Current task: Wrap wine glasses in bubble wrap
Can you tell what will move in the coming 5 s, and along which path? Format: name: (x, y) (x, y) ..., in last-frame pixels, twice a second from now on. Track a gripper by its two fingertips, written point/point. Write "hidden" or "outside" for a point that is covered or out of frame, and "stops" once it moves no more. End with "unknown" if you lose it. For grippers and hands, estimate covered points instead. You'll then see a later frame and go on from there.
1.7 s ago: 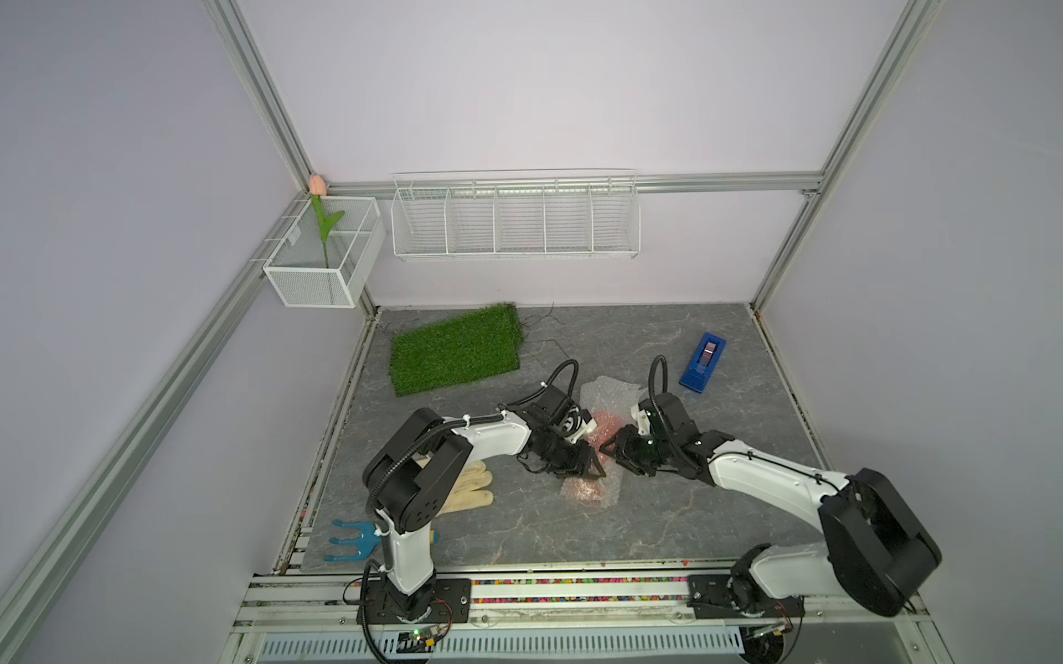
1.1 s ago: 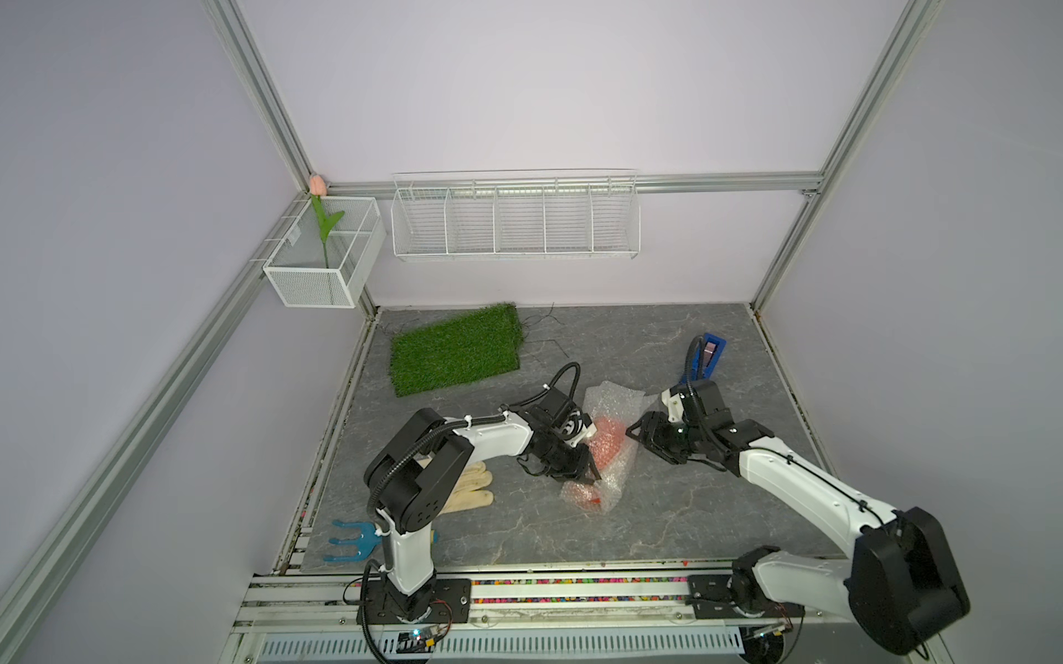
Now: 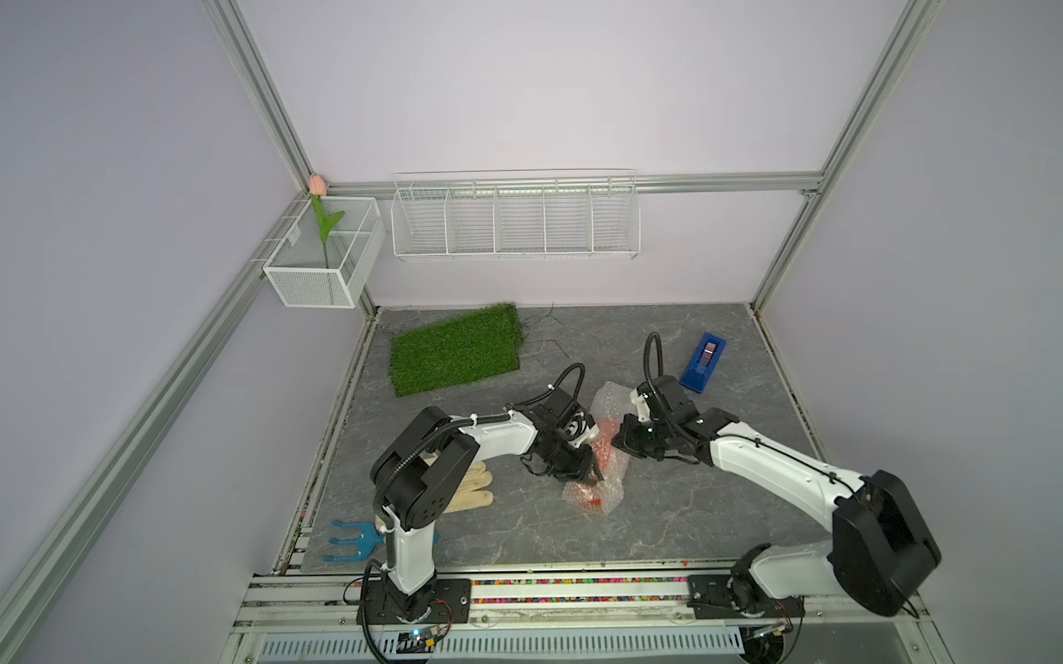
bubble wrap sheet: (601, 445) (597, 444) (594, 443) (595, 441) (600, 436) (605, 431) (607, 428) stops
right gripper: (611, 443)/(615, 438) (601, 437)/(604, 432) (595, 434)/(599, 429) (594, 428)/(597, 422) (637, 396)/(640, 387) (696, 375)/(699, 367) (702, 369)/(704, 361) stops

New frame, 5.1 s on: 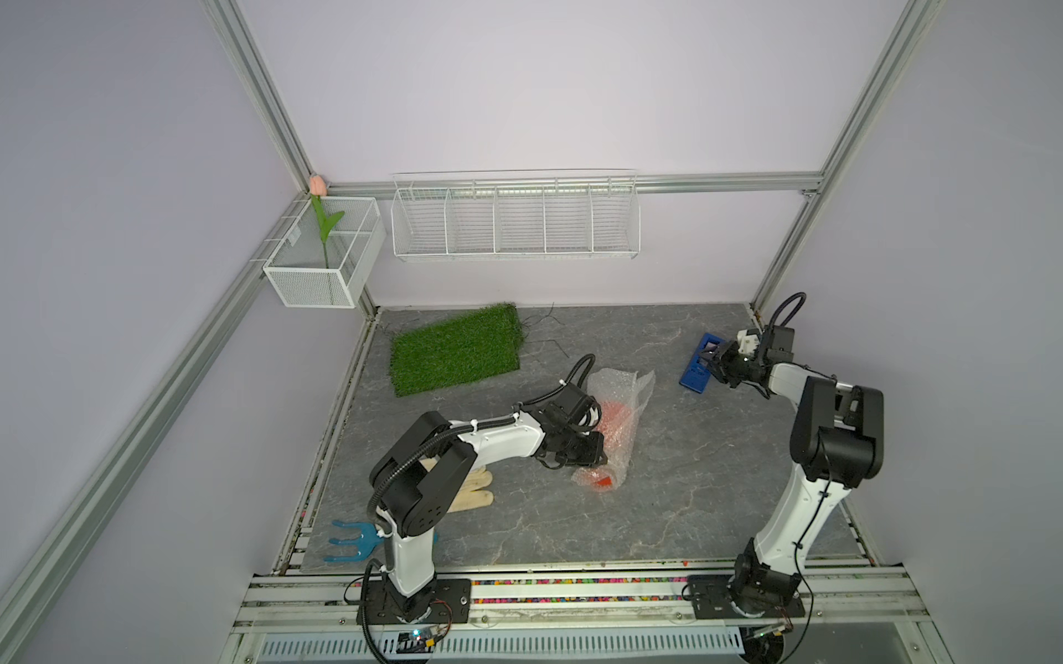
right gripper: (708, 364)/(709, 357) (709, 365)/(711, 360) (709, 352)/(713, 347) (702, 368)/(705, 363) (692, 387)/(695, 382) (688, 405)/(691, 400) (640, 388)/(643, 383) (623, 435)/(626, 430) (620, 432)/(623, 427) (615, 430)/(618, 425) (610, 435)/(618, 423)

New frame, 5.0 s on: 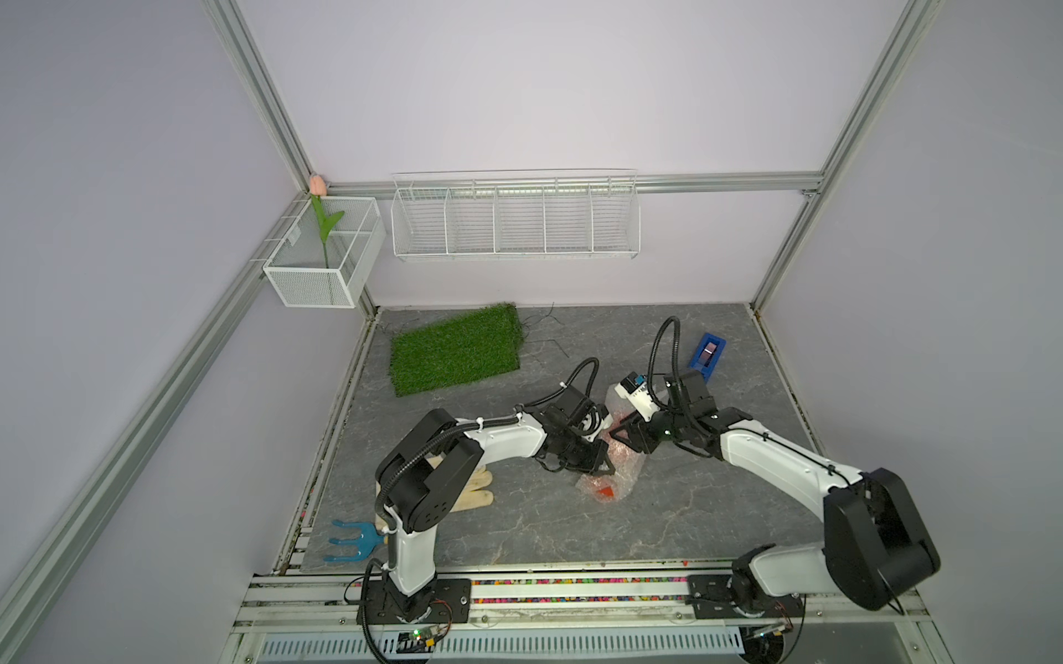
red wine glass: (616, 455) (618, 456) (618, 456) (618, 456) (618, 456) (618, 456) (620, 457) (620, 460) (620, 461) (618, 456) (616, 432)
left gripper: (610, 475)/(616, 470) (610, 476)/(616, 471) (610, 476)/(616, 471) (610, 476)/(616, 471) (610, 476)/(616, 471) (608, 476)/(615, 471) (618, 471)/(623, 465) (628, 433)/(638, 425) (636, 460)/(643, 450) (633, 456)/(640, 448) (623, 442)/(637, 426)
right gripper: (610, 435)/(618, 423) (620, 418)/(631, 405) (619, 431)/(627, 423) (617, 438)/(621, 433) (610, 421)/(615, 416) (606, 417)/(611, 412) (630, 397)/(635, 392) (664, 435)/(669, 430) (649, 438)/(654, 433) (647, 437)/(652, 432) (668, 416)/(673, 410)

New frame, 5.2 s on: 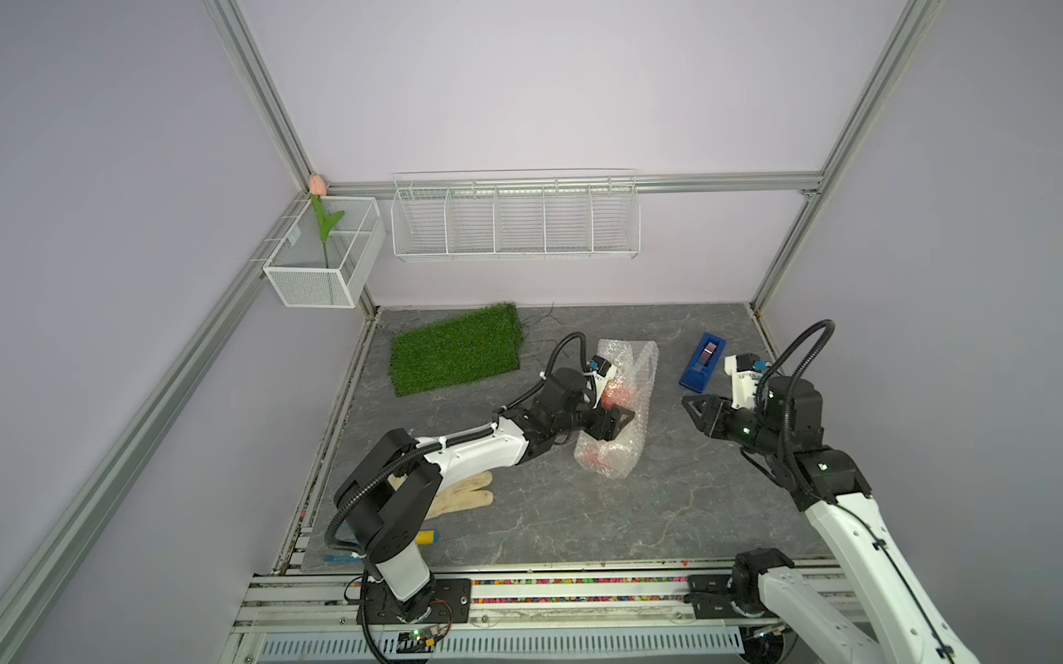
red wine glass: (615, 418) (617, 418) (614, 427) (611, 436) stops
bubble wrap sheet: (616, 408) (619, 413) (616, 422) (614, 430) (615, 435) stops
left gripper: (618, 435)/(636, 413) (614, 452)/(631, 429) (608, 466)/(625, 442) (601, 474)/(623, 447) (595, 477)/(625, 447) (594, 459)/(622, 433) (602, 444)/(624, 431) (607, 441)/(625, 434) (602, 442)/(621, 433) (597, 436)/(618, 425) (600, 429)/(622, 420)
right gripper: (681, 403)/(686, 397) (656, 396)/(661, 390) (634, 412)/(635, 394) (626, 427)/(625, 399) (626, 430)/(626, 400) (630, 434)/(628, 402) (632, 406)/(634, 390) (625, 387)/(630, 381) (620, 403)/(625, 398) (627, 424)/(630, 412) (632, 419)/(635, 405)

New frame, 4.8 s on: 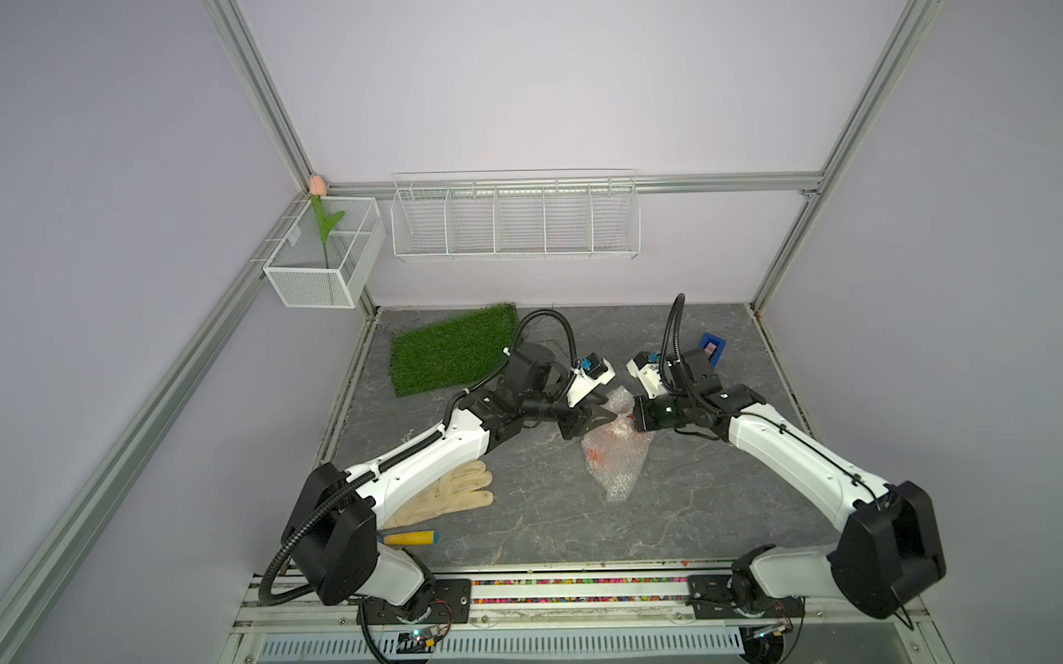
left gripper: (595, 427)/(618, 417) (606, 431)/(626, 423) (609, 436)/(627, 432) (609, 435)/(629, 431) (600, 425)/(620, 419) (600, 429)/(620, 420) (604, 423)/(622, 416) (607, 411)/(626, 403) (542, 390)/(558, 373) (443, 417)/(456, 407) (441, 420)/(452, 411)
right gripper: (635, 428)/(636, 408) (630, 408)/(633, 402) (642, 398)/(647, 393) (621, 407)/(625, 402) (627, 413)/(631, 407) (651, 408)/(656, 403) (648, 417)/(653, 411) (641, 416)/(646, 411) (653, 411)/(657, 402) (688, 420)/(689, 399) (692, 421)/(693, 401)

